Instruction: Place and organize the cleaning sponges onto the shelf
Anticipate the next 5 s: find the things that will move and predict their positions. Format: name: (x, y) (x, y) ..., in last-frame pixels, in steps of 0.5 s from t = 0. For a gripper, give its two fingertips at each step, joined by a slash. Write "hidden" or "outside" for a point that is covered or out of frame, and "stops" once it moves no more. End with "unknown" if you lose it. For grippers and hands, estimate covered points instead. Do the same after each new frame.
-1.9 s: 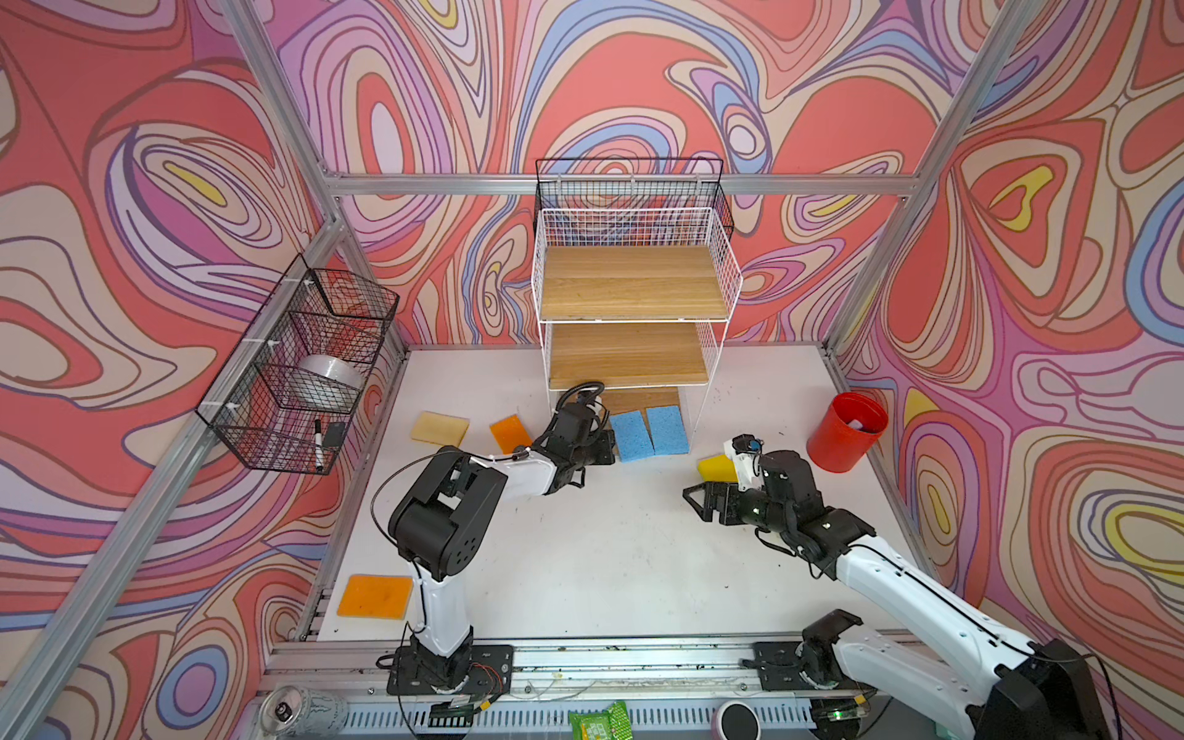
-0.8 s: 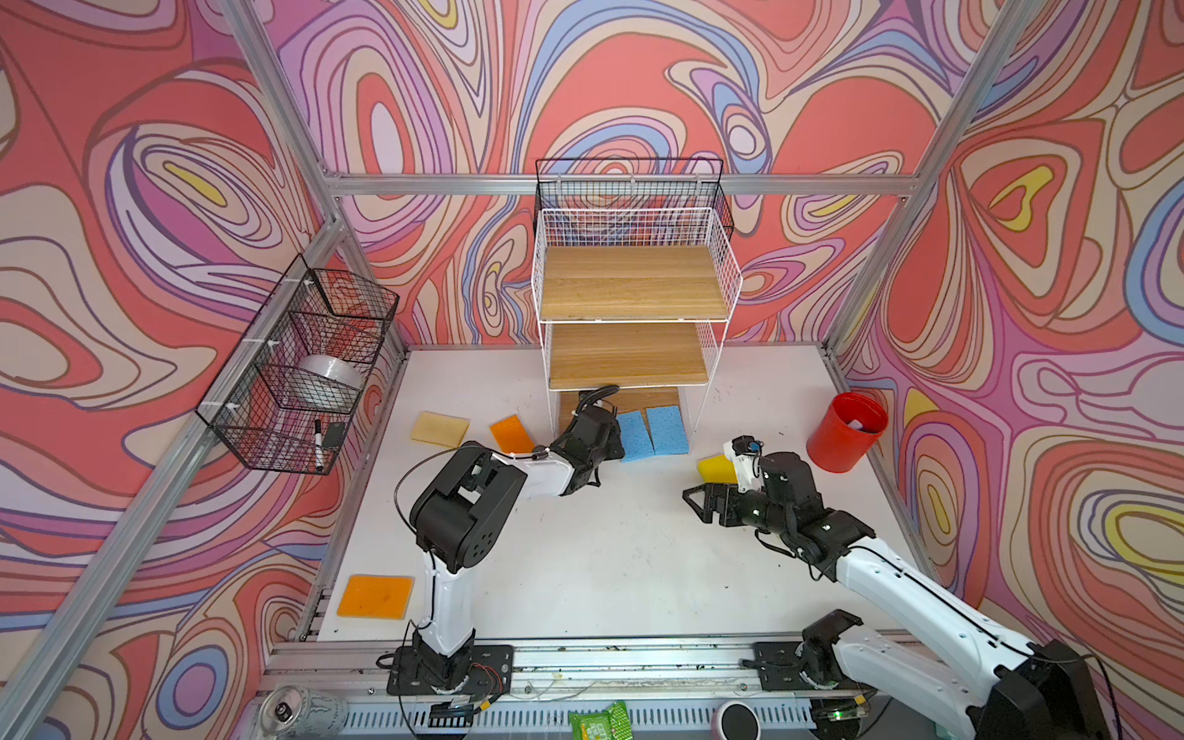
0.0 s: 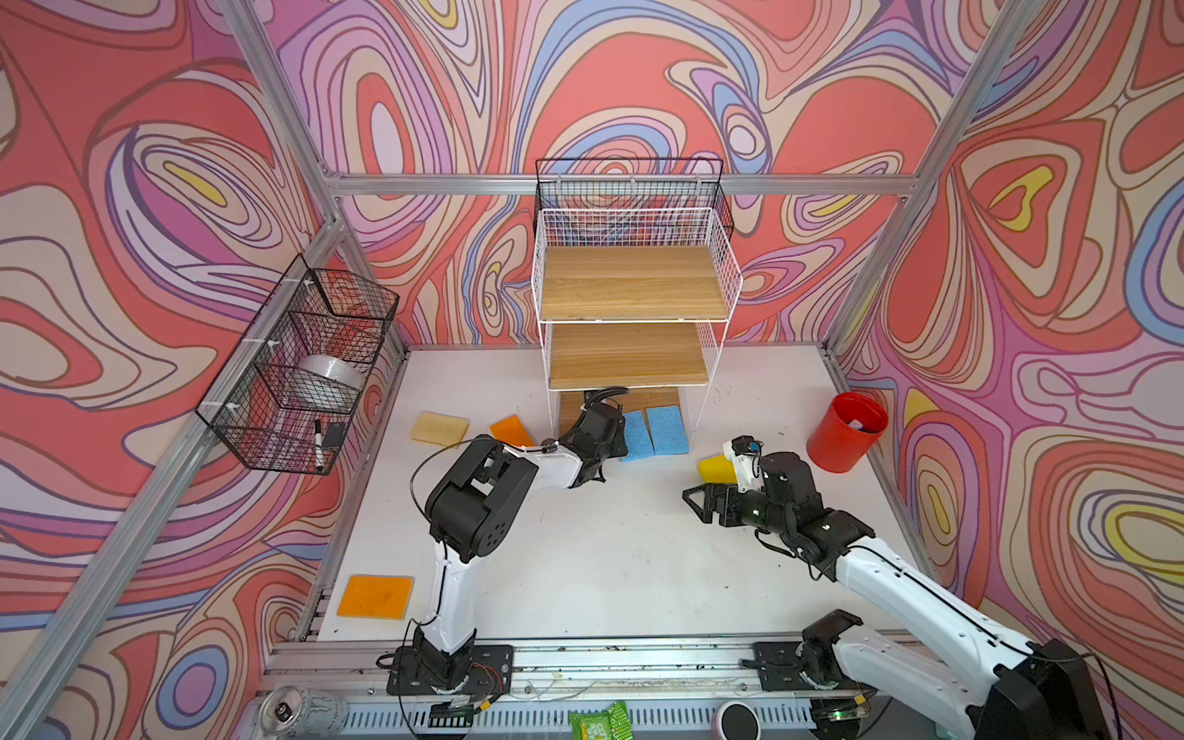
robot's left gripper: (614, 432)/(614, 432) (618, 428)/(618, 428) (620, 423)/(620, 423) (609, 428)/(623, 427) (595, 431)/(623, 429) (604, 433)/(608, 432) (605, 445)/(605, 445) (621, 466)/(621, 466) (628, 461)/(629, 461) (630, 457)/(630, 457) (610, 466)/(638, 465)

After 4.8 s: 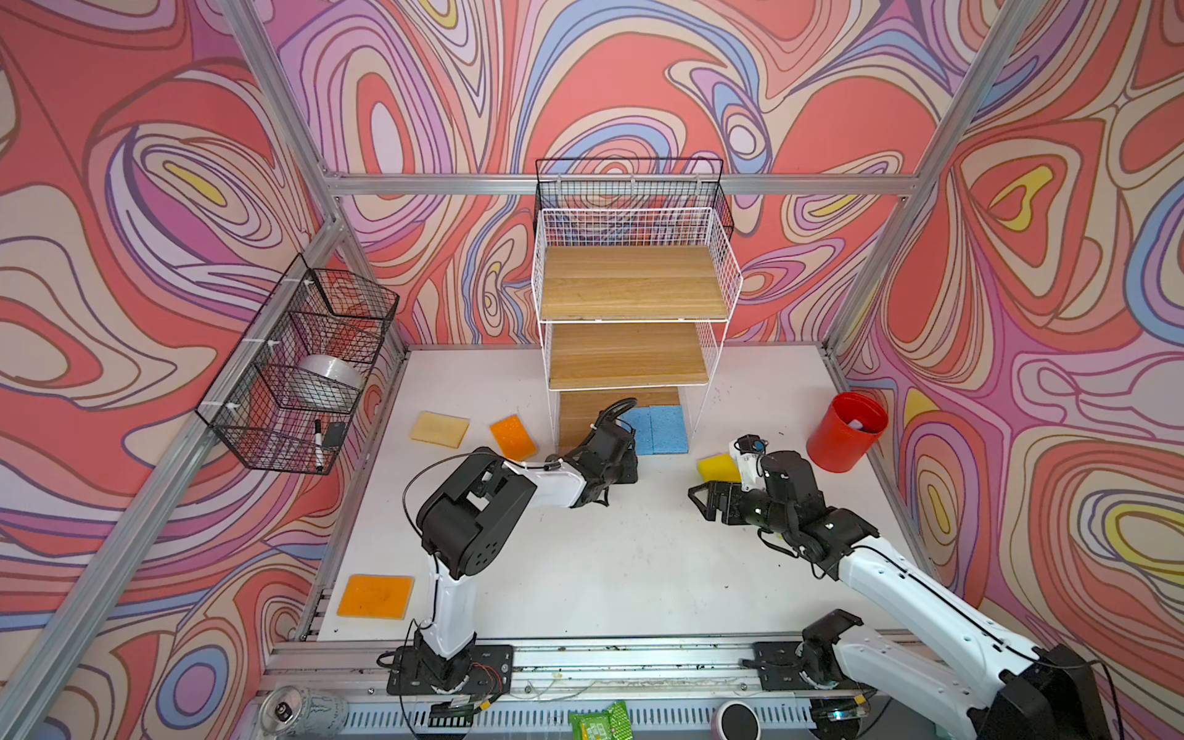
yellow sponge: (718, 475) (718, 475) (718, 475) (718, 475) (718, 475) (716, 474) (712, 467) (700, 467) (689, 418) (681, 383) (677, 369)
robot's left gripper: (618, 461)/(637, 461) (595, 473)/(634, 473) (579, 494)/(618, 495) (575, 500)/(615, 502) (577, 501)/(615, 503) (570, 507)/(608, 508) (567, 503)/(604, 505) (562, 492)/(600, 493) (557, 491)/(595, 494) (553, 503)/(591, 507) (553, 509)/(591, 513)
robot's right gripper: (690, 492)/(724, 493) (693, 488)/(732, 493) (707, 475)/(749, 478) (705, 480)/(747, 479) (698, 485)/(738, 482) (704, 483)/(729, 482) (706, 471)/(732, 470) (690, 484)/(715, 480) (674, 436)/(702, 433) (671, 395)/(700, 393) (668, 378)/(696, 378)

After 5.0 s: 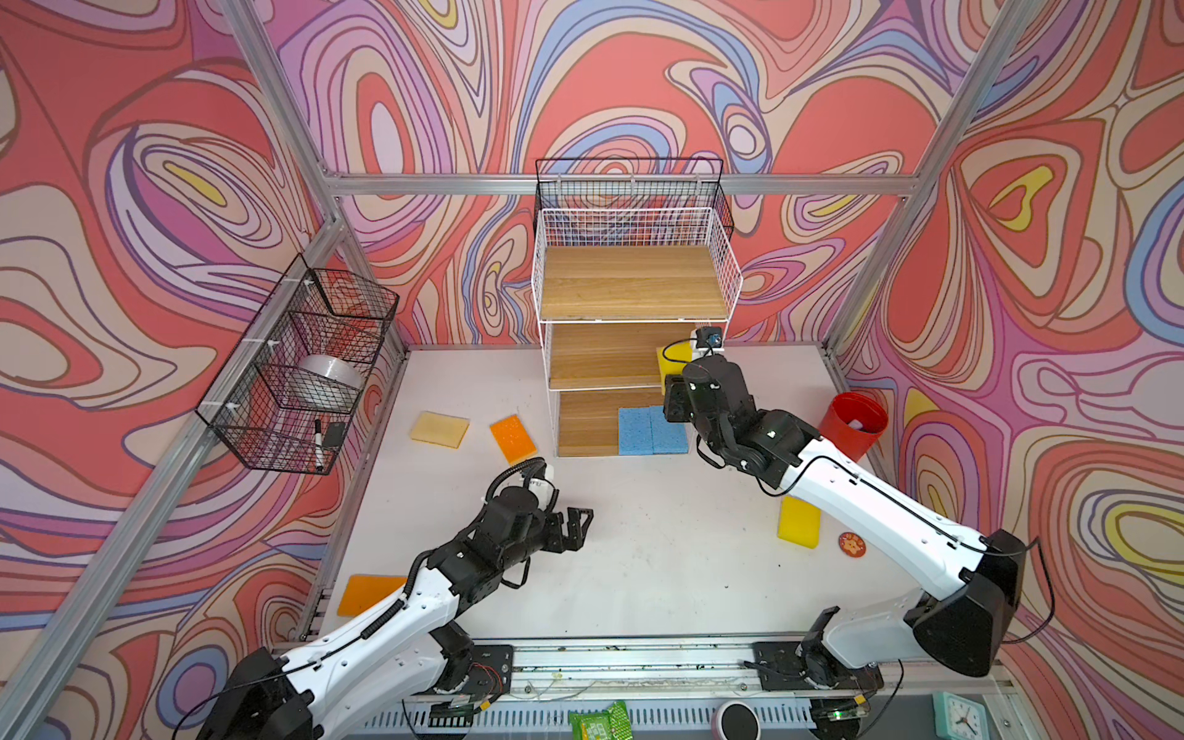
robot's left gripper: (553, 509)/(591, 513) (555, 510)/(593, 514) (561, 502)/(600, 506) (561, 502)/(600, 506) (561, 502)/(600, 506) (561, 501)/(601, 505) (564, 492)/(604, 496) (563, 482)/(604, 486) (570, 451)/(611, 454) (596, 418)/(614, 418) (629, 397)/(659, 401)
robot's right gripper: (668, 378)/(695, 378) (674, 367)/(701, 369) (672, 366)/(698, 368) (669, 366)/(698, 368) (659, 368)/(695, 369) (652, 371)/(694, 372) (644, 372)/(690, 369) (643, 374)/(688, 366) (662, 392)/(706, 381) (717, 402)/(763, 397) (734, 410)/(780, 411)

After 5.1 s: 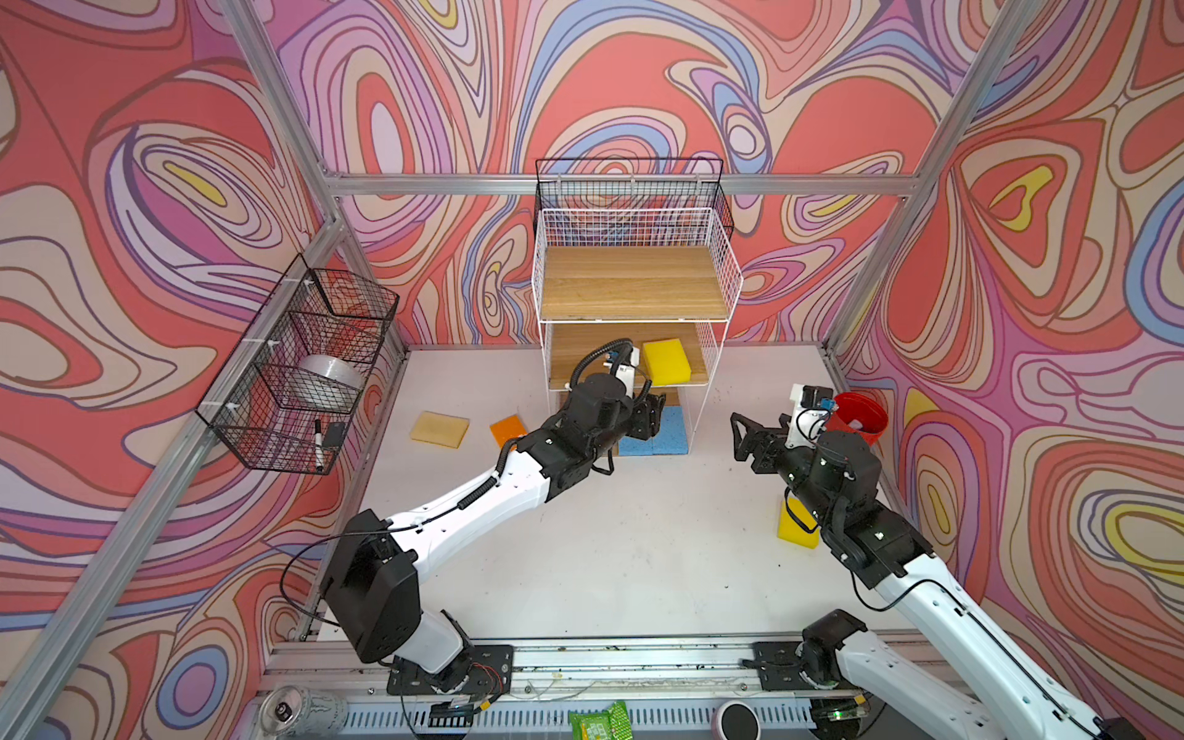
robot's left gripper: (634, 389)/(666, 395) (642, 379)/(672, 390) (646, 378)/(664, 385) (654, 380)/(655, 380) (655, 381)/(656, 381) (660, 389)/(660, 389) (647, 381)/(666, 390) (648, 373)/(670, 383) (652, 374)/(664, 379) stops

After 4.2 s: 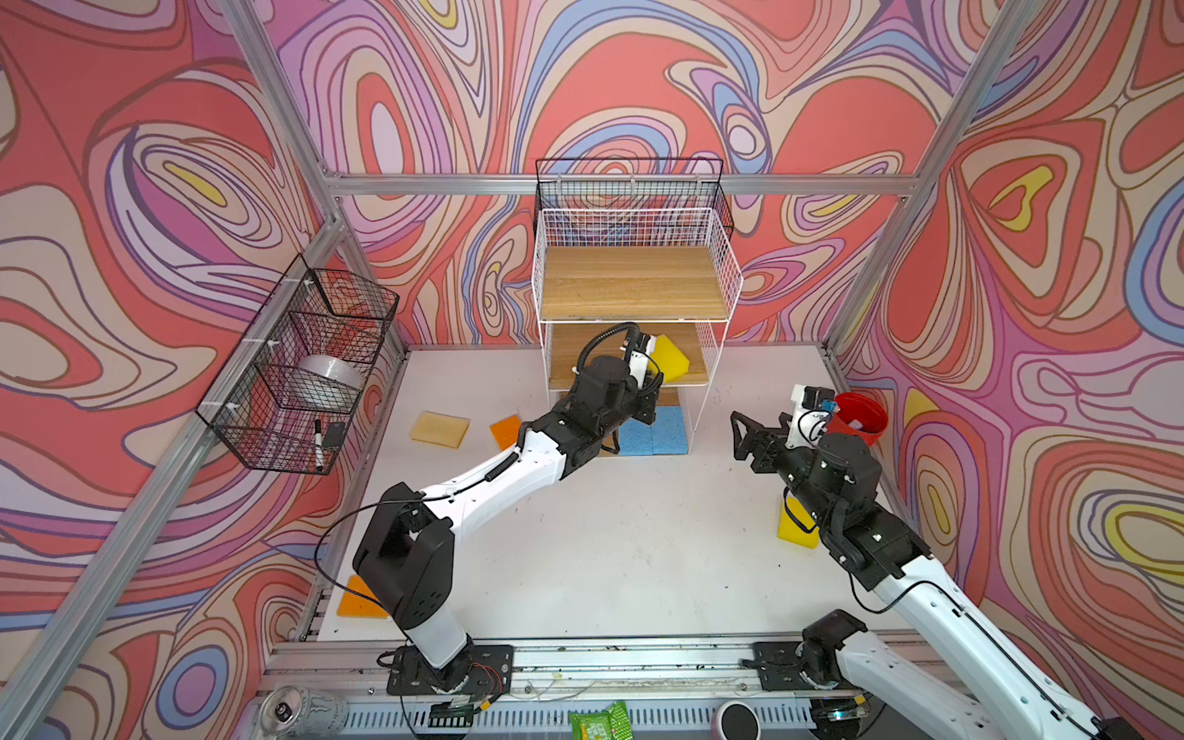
yellow sponge: (664, 359) (668, 362) (672, 365) (675, 368) (675, 366) (672, 355) (683, 355) stops

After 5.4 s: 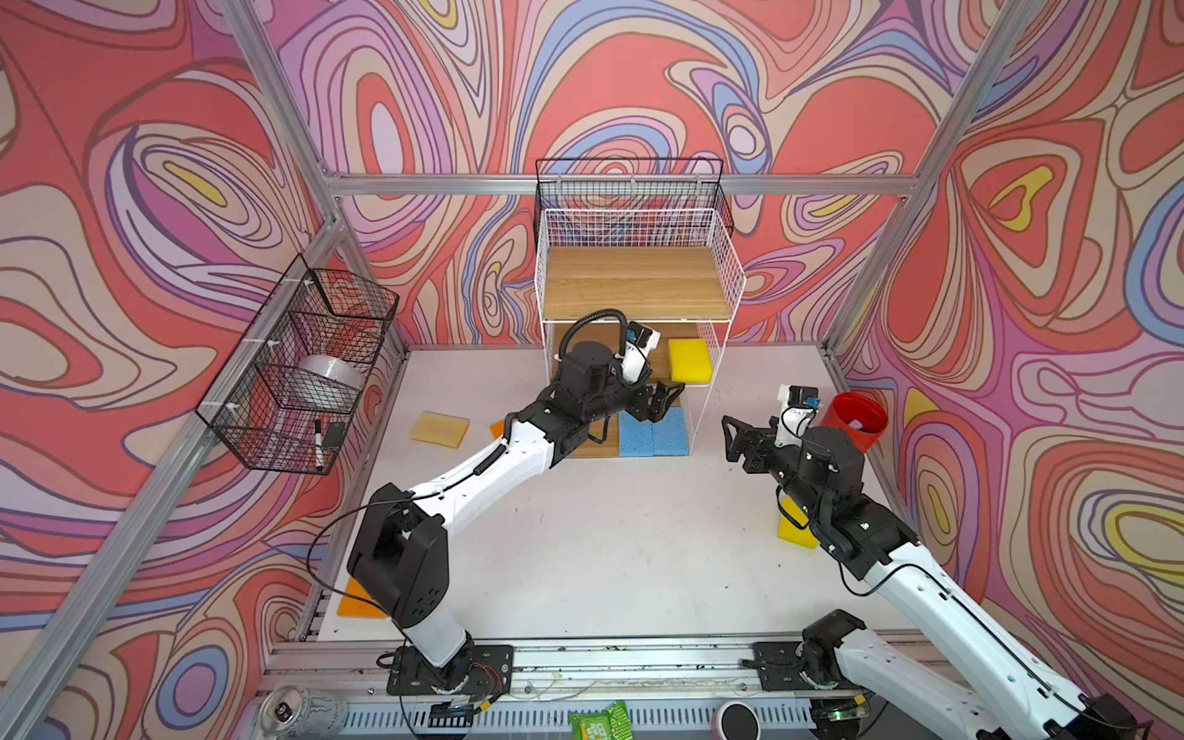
yellow sponge: (799, 522) (799, 522) (799, 522) (799, 522) (797, 522) (779, 505) (736, 496) (686, 501) stops
robot's left gripper: (652, 365)/(684, 386) (635, 380)/(669, 400) (637, 444)/(669, 462) (619, 487)/(649, 502) (607, 491)/(636, 502) (609, 494)/(638, 503) (607, 492)/(636, 500) (607, 493)/(630, 499) (630, 500)/(645, 504) (660, 500)/(673, 502) (660, 508)/(671, 510)
robot's right gripper: (724, 418)/(769, 419) (725, 427)/(765, 433) (761, 466)/(805, 489) (801, 489)/(834, 527) (784, 493)/(816, 528) (760, 477)/(794, 503) (719, 470)/(755, 488) (665, 484)/(700, 499) (671, 477)/(707, 493) (718, 473)/(753, 493) (713, 476)/(748, 493)

